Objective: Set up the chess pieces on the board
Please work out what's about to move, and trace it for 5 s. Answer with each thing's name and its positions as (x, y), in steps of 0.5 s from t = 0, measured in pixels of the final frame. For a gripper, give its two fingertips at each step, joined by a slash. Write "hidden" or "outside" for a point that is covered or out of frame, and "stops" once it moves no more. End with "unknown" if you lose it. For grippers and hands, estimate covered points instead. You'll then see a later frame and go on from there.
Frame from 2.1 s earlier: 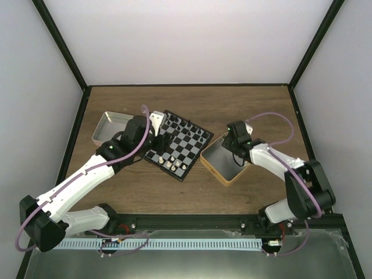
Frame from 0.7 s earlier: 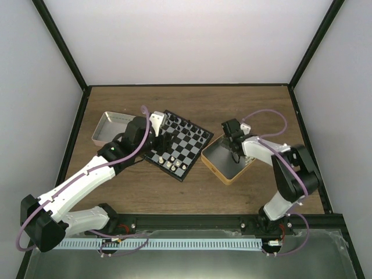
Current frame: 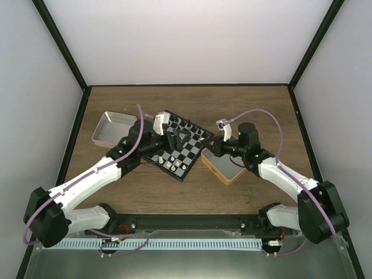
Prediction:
white chess pawn: (202, 139) (192, 142) hidden hidden (192, 136) (191, 136) (191, 136) hidden hidden (183, 140) (183, 140)
robot's left gripper: (179, 134)/(191, 134) (190, 140)/(196, 137) (193, 139)/(194, 138) (193, 136)/(194, 135) (194, 132)/(194, 130) (194, 131)/(194, 130) (192, 133)/(194, 130) (152, 131)/(164, 125) (138, 130)/(153, 127) stops
robot's right gripper: (202, 142)/(203, 141) (193, 145)/(194, 144) (191, 144)/(191, 143) (191, 141)/(194, 139) (193, 135)/(194, 136) (192, 135)/(193, 136) (192, 137)/(192, 137) (189, 134)/(190, 135) (192, 152)/(193, 152) (188, 158)/(192, 157) (187, 158)/(191, 156)

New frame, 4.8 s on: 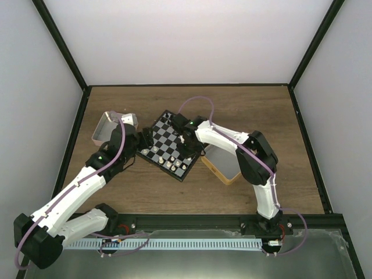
white chess pawn: (182, 139) (182, 140) (174, 137) (162, 135) (160, 138) (160, 139) (164, 152) (166, 156) stops
robot's left gripper: (136, 132)/(152, 129) (137, 132)/(152, 129) (132, 130)/(148, 127) (128, 130)/(143, 126) (128, 131)/(144, 126) (128, 131)/(144, 126) (128, 130)/(143, 126) (133, 129)/(148, 125) stops
robot's right gripper: (186, 157)/(191, 155) (188, 157)/(189, 156) (176, 145)/(177, 145) (165, 154)/(167, 153) (164, 154)/(166, 153) (164, 156)/(168, 153) (179, 137)/(185, 136) (224, 143)/(227, 144) (226, 137)/(230, 140) (227, 137)/(231, 140) (230, 141)/(236, 145)

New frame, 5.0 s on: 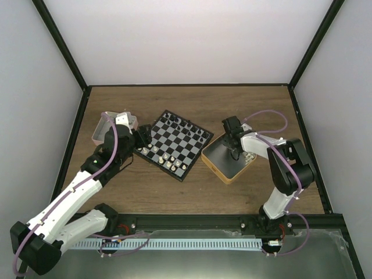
white chess piece: hidden (226, 148) (221, 150) (215, 152) (213, 152) hidden hidden (208, 134) (194, 142) (192, 148) (192, 149)
robot's left gripper: (135, 129)/(150, 126) (135, 129)/(150, 126) (135, 129)/(150, 126) (136, 129)/(151, 126) (137, 129)/(152, 125) (137, 129)/(152, 125) (140, 129)/(155, 125) (165, 132)/(178, 134) (185, 139)/(190, 134) (193, 146)/(194, 144) (191, 146)/(191, 146)
robot's right gripper: (230, 141)/(235, 145) (228, 138)/(235, 142) (223, 143)/(231, 146) (214, 146)/(224, 147) (212, 149)/(222, 150) (213, 151)/(218, 151) (216, 151)/(220, 151) (207, 138)/(210, 137) (195, 147)/(196, 145) (193, 152)/(194, 150) (191, 154)/(197, 146)

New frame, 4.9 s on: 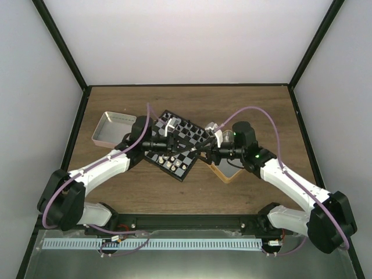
white chess piece: (192, 149) hidden hidden hidden hidden hidden (178, 172) stops
robot's left gripper: (193, 146)/(193, 146) (183, 153)/(184, 153) (176, 165)/(178, 165) (180, 168)/(181, 169) (179, 169)/(183, 170) (177, 161)/(182, 163) (165, 138)/(174, 141) (163, 137)/(173, 140) stops
robot's right gripper: (192, 154)/(196, 148) (205, 137)/(218, 133) (212, 134)/(226, 134) (211, 135)/(226, 135) (212, 135)/(226, 136) (220, 137)/(233, 139) (235, 145)/(246, 150) (240, 151)/(248, 155) (243, 154)/(251, 157) (242, 152)/(245, 153) (238, 151)/(244, 154)

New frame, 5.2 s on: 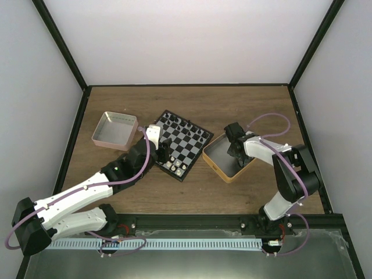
white chess piece: hidden hidden (222, 131) (201, 134) (193, 139) (185, 143) (183, 135) (181, 131) (177, 131) (172, 134) (166, 137)
robot's left gripper: (161, 137)/(171, 139) (161, 137)/(171, 139) (158, 130)/(172, 131) (175, 133)/(185, 134) (186, 141)/(188, 140) (184, 138)/(185, 138) (182, 130)/(182, 129) (181, 127)/(181, 126) (173, 131)/(177, 125) (129, 123)/(144, 116) (110, 125)/(129, 117)
robot's right gripper: (238, 152)/(245, 155) (240, 153)/(243, 154) (220, 136)/(222, 137) (191, 144)/(192, 143) (187, 147)/(187, 146) (187, 149)/(189, 145) (184, 139)/(186, 140) (182, 133)/(182, 134) (181, 128)/(182, 128) (179, 142)/(182, 142) (163, 151)/(165, 150)

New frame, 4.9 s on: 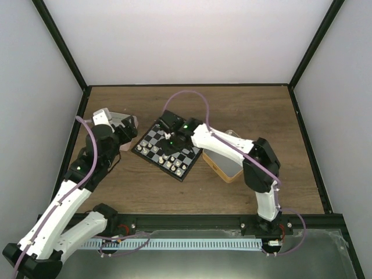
white chess piece: (167, 136) (159, 139) (151, 143) (148, 143) (147, 142) (146, 141) (146, 141) (147, 141) (148, 141) stops
robot's left gripper: (114, 125)/(132, 117) (96, 126)/(115, 116) (95, 126)/(113, 116) (97, 126)/(115, 116) (99, 126)/(117, 116) (100, 126)/(118, 117) (101, 126)/(119, 117) stops
robot's right gripper: (166, 150)/(169, 149) (154, 153)/(156, 152) (156, 155)/(158, 154) (156, 157)/(159, 154) (155, 156)/(158, 153) (153, 155)/(155, 154) (153, 155)/(155, 153) (152, 155)/(158, 151) (152, 154)/(157, 151) (155, 155)/(157, 153) (154, 155)/(156, 154)

